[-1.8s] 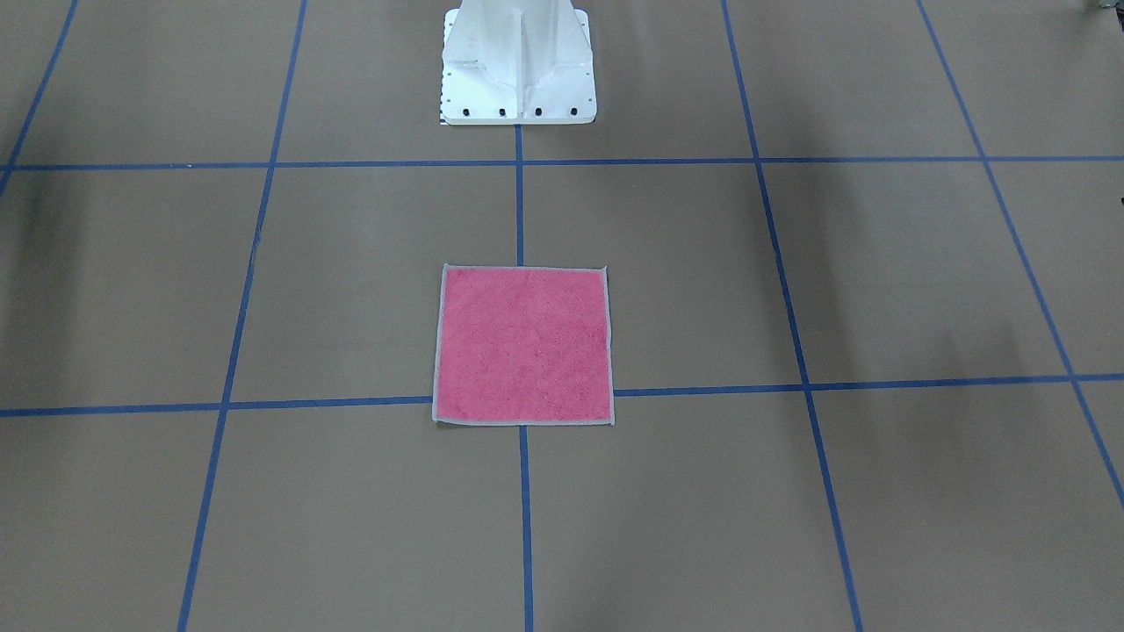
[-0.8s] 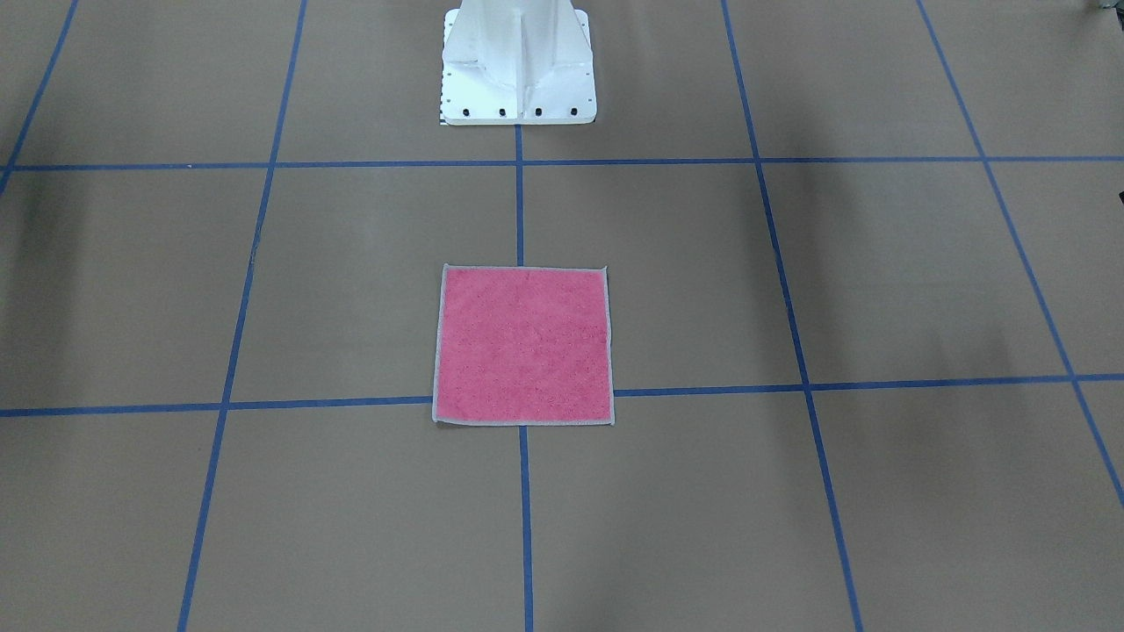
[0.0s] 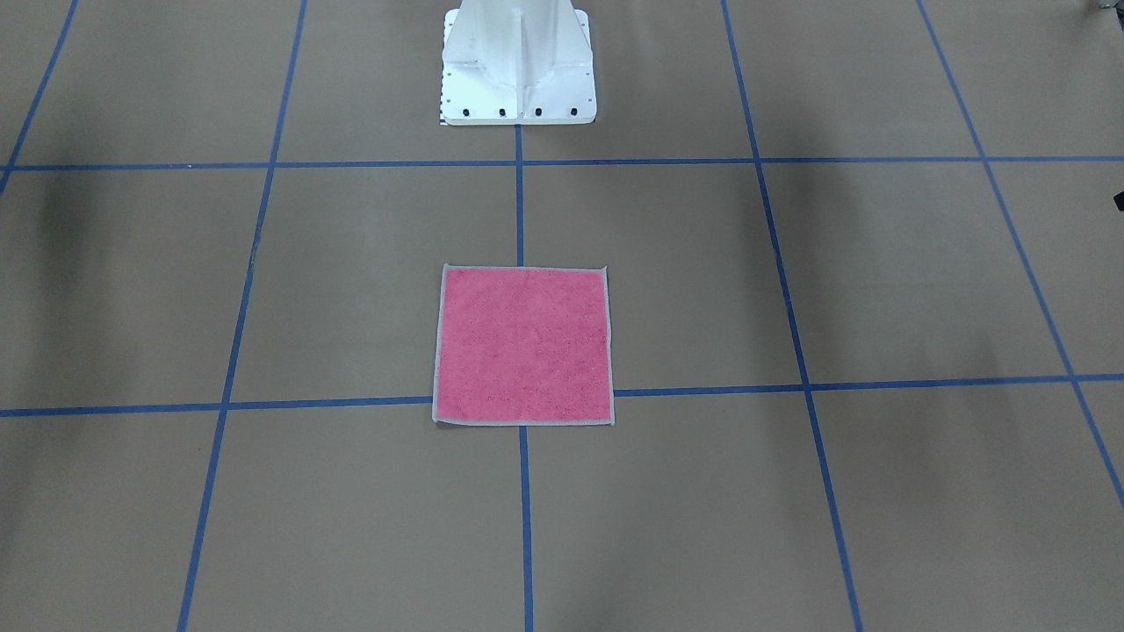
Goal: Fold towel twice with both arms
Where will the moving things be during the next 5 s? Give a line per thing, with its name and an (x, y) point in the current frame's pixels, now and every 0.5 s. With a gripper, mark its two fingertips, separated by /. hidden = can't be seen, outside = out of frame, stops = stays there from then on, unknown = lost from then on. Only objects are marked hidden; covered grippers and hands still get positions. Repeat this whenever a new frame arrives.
robot's left gripper: outside/(1118, 205) outside/(1098, 216) (1053, 247)/(1010, 254) (942, 267)/(899, 278) (880, 277)/(834, 290) (867, 277)/(821, 291) (864, 277)/(819, 291) (862, 277)/(817, 292) (861, 277)/(816, 291) (858, 277)/(812, 292) (844, 280)/(799, 296)
robot's right gripper: outside (111, 270)/(51, 265) (296, 277)/(246, 261) (428, 265)/(384, 245) (457, 272)/(422, 248) (460, 280)/(432, 256) (457, 277)/(433, 254) (457, 273)/(440, 257) (451, 270)/(443, 262) (447, 262)/(447, 262) (443, 259)/(443, 259)

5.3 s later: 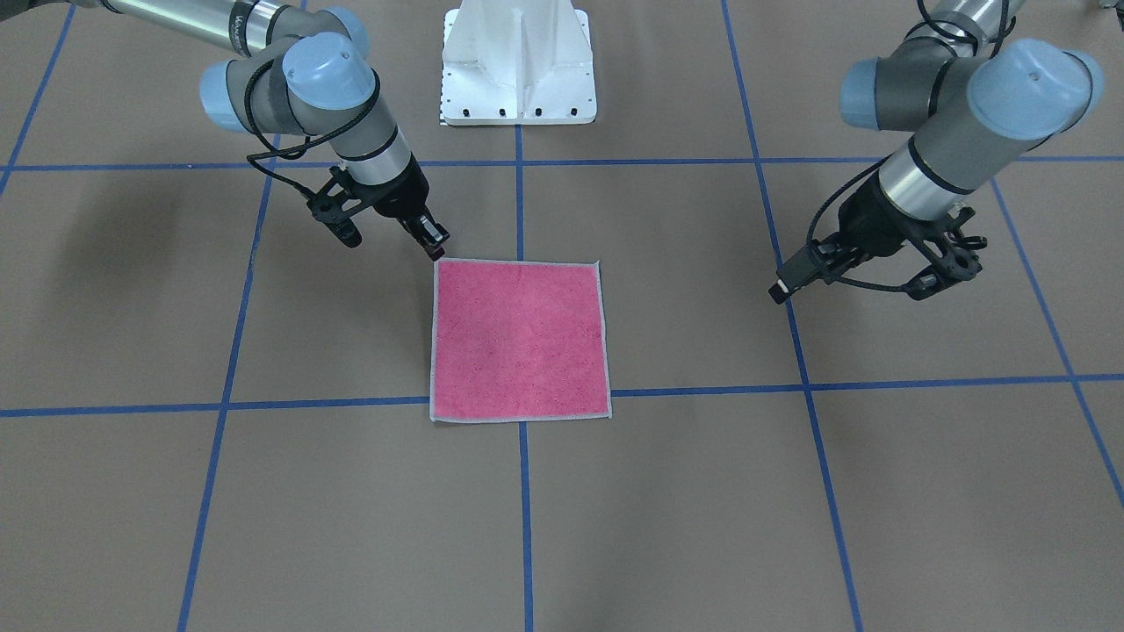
robot's left gripper: (806, 280)/(760, 298) (712, 263)/(666, 281) (651, 245)/(604, 258) (626, 237)/(581, 248) (610, 237)/(570, 248) (599, 236)/(563, 245) (589, 241)/(565, 247) (595, 235)/(553, 245) (590, 242)/(560, 250) (587, 244)/(559, 252) (582, 247)/(560, 253)

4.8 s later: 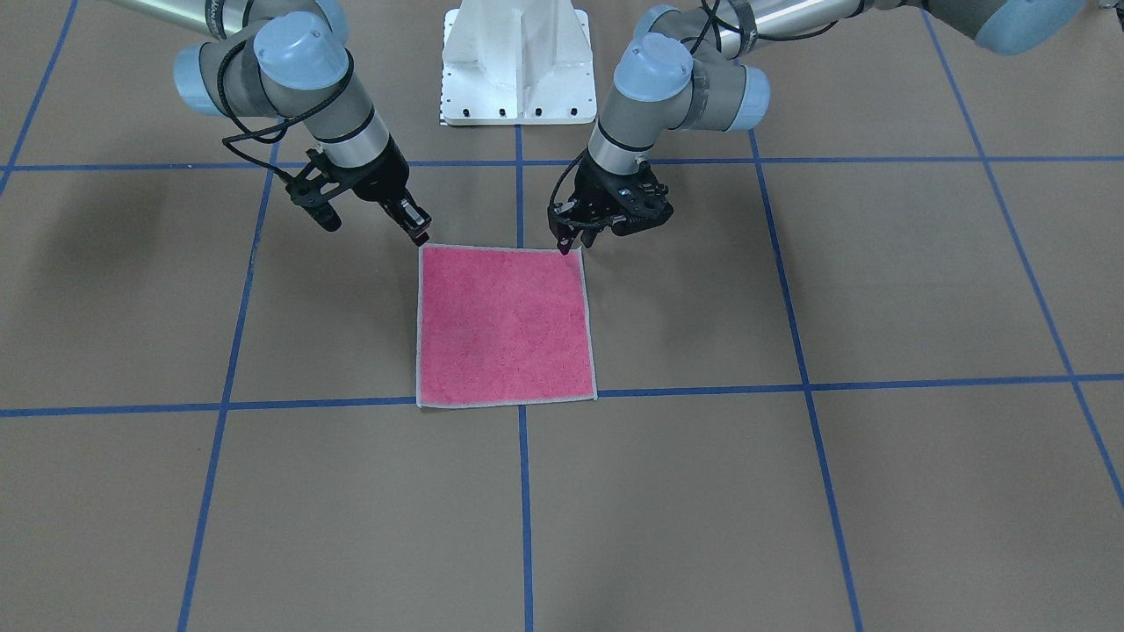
pink and grey towel: (504, 325) (504, 325) (504, 325) (504, 324) (503, 323) (502, 321) (499, 307) (496, 292) (495, 293) (495, 305) (495, 315)
robot's left gripper: (583, 246)/(560, 253) (582, 247)/(562, 253) (579, 250)/(566, 254) (577, 252)/(570, 254) (574, 252)/(572, 252) (572, 248)/(572, 248) (566, 231)/(566, 231) (572, 216)/(571, 216) (571, 221)/(570, 221) (573, 253)/(572, 253) (573, 288)/(573, 288)
robot's right gripper: (423, 242)/(423, 242) (422, 242)/(422, 242) (422, 242)/(422, 242) (422, 242)/(422, 242) (422, 242)/(422, 242) (423, 238)/(423, 238) (419, 220)/(419, 220) (418, 206)/(418, 206) (408, 221)/(408, 221) (406, 256)/(406, 256) (407, 285)/(407, 285)

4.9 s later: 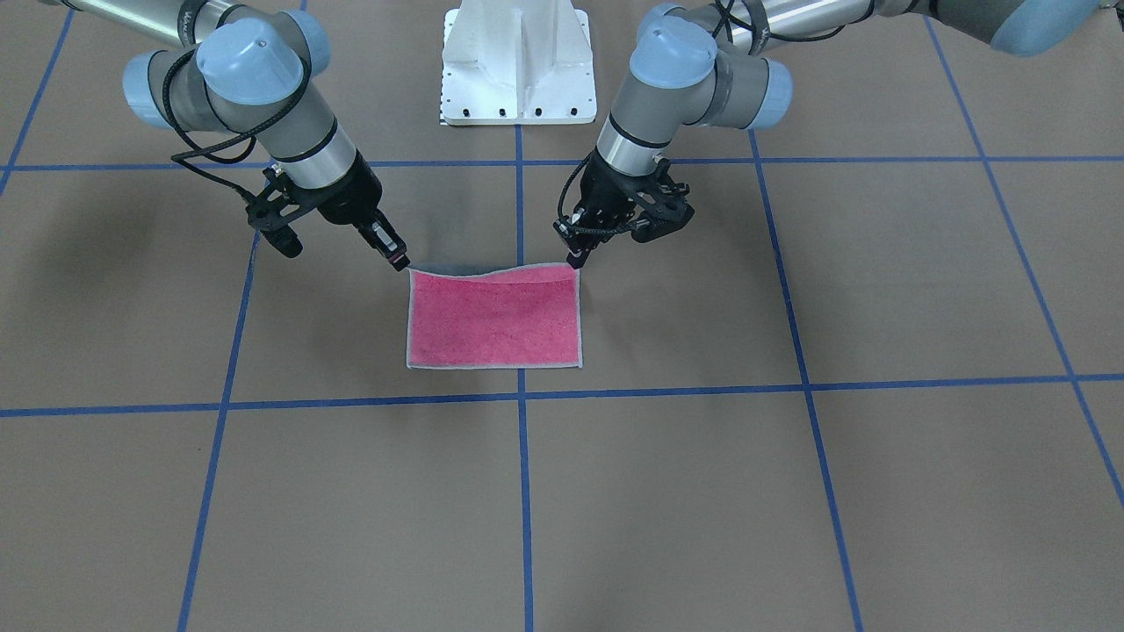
robot's left gripper: (573, 281)/(573, 281) (576, 303)/(576, 304) (577, 319)/(577, 319) (581, 329)/(581, 329) (579, 337)/(579, 337) (579, 344)/(579, 344) (579, 348)/(579, 348) (583, 348)/(576, 352) (598, 345)/(568, 362) stops
robot's right gripper: (405, 279)/(405, 279) (408, 303)/(408, 303) (406, 317)/(406, 317) (410, 329)/(410, 329) (411, 333)/(411, 333) (411, 333)/(411, 333) (413, 334)/(413, 334) (413, 339)/(413, 339) (415, 342)/(411, 337) (426, 351)/(399, 316) (430, 332)/(401, 293)

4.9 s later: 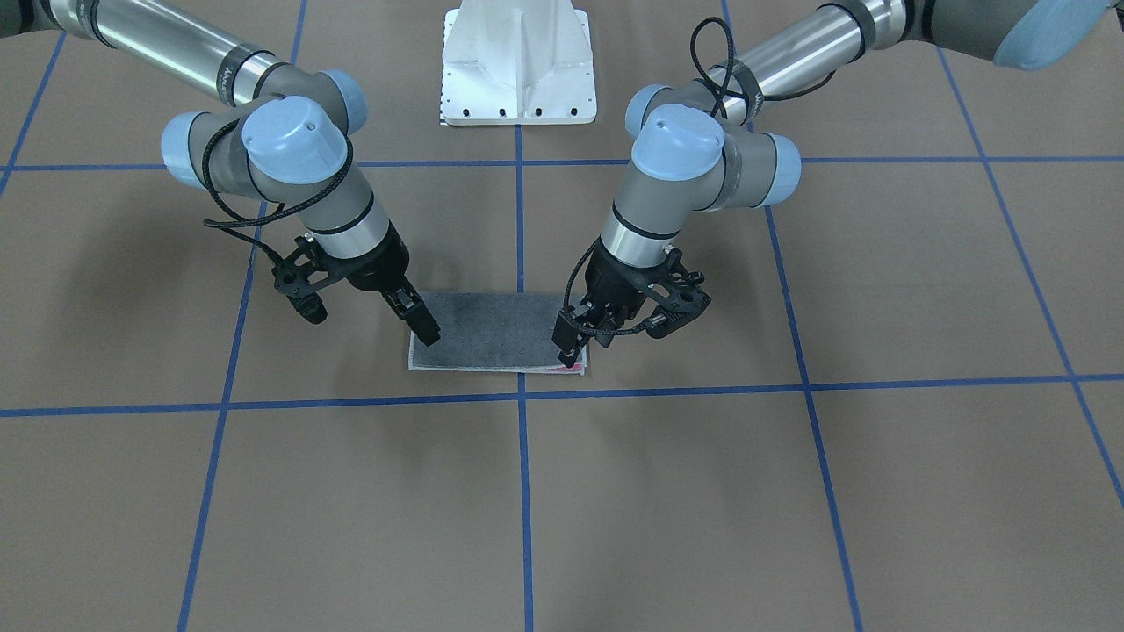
pink and grey towel: (499, 332) (499, 332) (499, 332) (499, 332) (499, 332) (499, 332) (499, 332) (499, 332) (500, 331) (500, 330) (500, 307)
robot's right gripper: (431, 337)/(402, 298) (422, 315)/(401, 284) (428, 305)/(410, 276) (431, 300)/(418, 277) (428, 295)/(421, 282) (431, 304)/(415, 275) (430, 307)/(413, 277) (428, 303)/(416, 282) (425, 291)/(425, 291) (428, 287)/(428, 287) (435, 271)/(435, 271)

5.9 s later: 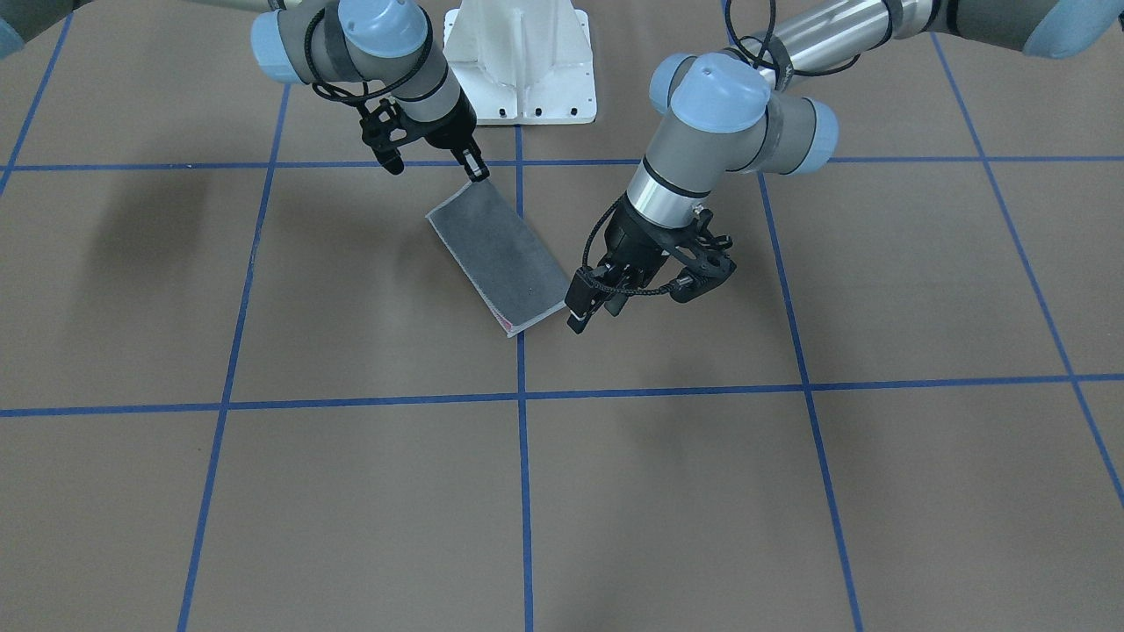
robot's left gripper: (608, 315)/(574, 331) (613, 313)/(580, 328) (618, 295)/(585, 308) (592, 281)/(561, 289) (588, 284)/(558, 291) (584, 293)/(558, 299) (581, 294)/(558, 300) (579, 295)/(559, 300) (579, 298)/(560, 302) stops
robot's right gripper: (483, 178)/(483, 177) (498, 168)/(494, 161) (482, 207)/(462, 171) (445, 253)/(420, 207) (437, 265)/(412, 219) (436, 266)/(411, 220) (436, 266)/(411, 220) (434, 264)/(409, 218) (428, 267)/(404, 220) stops

